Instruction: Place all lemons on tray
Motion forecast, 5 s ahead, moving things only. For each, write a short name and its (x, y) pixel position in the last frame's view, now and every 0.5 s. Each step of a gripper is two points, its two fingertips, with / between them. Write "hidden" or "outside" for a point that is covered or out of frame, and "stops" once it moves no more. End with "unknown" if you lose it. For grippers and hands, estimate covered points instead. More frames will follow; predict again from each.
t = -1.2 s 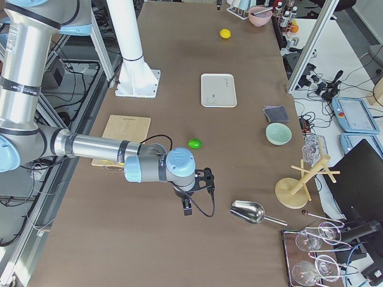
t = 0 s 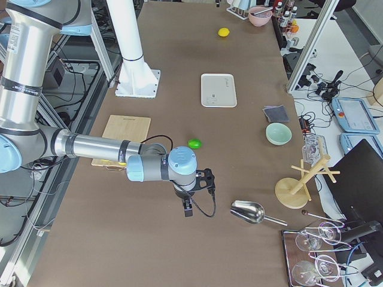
green lime: (194, 143) (194, 143) (194, 143) (194, 143) (194, 143) hidden (194, 143) (194, 143) (194, 143) (196, 138) (203, 115)
left gripper: (189, 216)/(188, 210) (192, 216)/(190, 209) (194, 215)/(192, 208) (194, 213)/(193, 207) (198, 206)/(196, 201) (207, 188)/(205, 183) (217, 159)/(215, 153) (209, 154)/(208, 149) (201, 151)/(200, 146) (199, 144)/(199, 138) (205, 120)/(205, 114)
right gripper: (218, 7)/(218, 5) (217, 8)/(218, 5) (217, 8)/(218, 5) (217, 8)/(218, 5) (219, 8)/(219, 6) (223, 11)/(223, 8) (225, 16)/(225, 13) (226, 19)/(227, 16) (228, 22)/(228, 19) (229, 25)/(229, 22) (228, 28)/(228, 25)

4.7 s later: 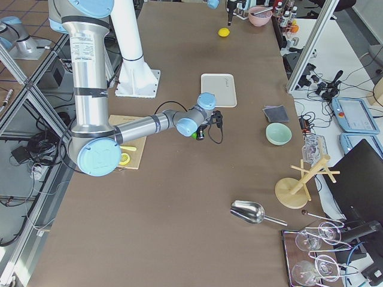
yellow lemon: (224, 32) (224, 32) (224, 32) (225, 33) (227, 34) (228, 37) (226, 53) hidden hidden hidden (220, 80)
green lime: (197, 135) (206, 103) (208, 95) (209, 92) (211, 93) (212, 93) (211, 93) hidden hidden hidden (211, 93)
left gripper: (200, 140)/(200, 134) (207, 108)/(208, 102) (208, 99)/(209, 94) (209, 96)/(209, 91) (210, 96)/(211, 91) (212, 96)/(212, 91) (218, 102)/(218, 97) (221, 112)/(221, 107) (223, 125)/(223, 120) (220, 161)/(219, 156) (217, 197)/(216, 191)
right gripper: (229, 26)/(230, 23) (226, 30)/(227, 27) (225, 32)/(226, 29) (226, 34)/(227, 31) (228, 35)/(229, 32) (230, 38)/(231, 35) (226, 60)/(226, 56) (222, 73)/(222, 69) (223, 66)/(223, 62) (221, 42)/(221, 39) (219, 18)/(219, 15)

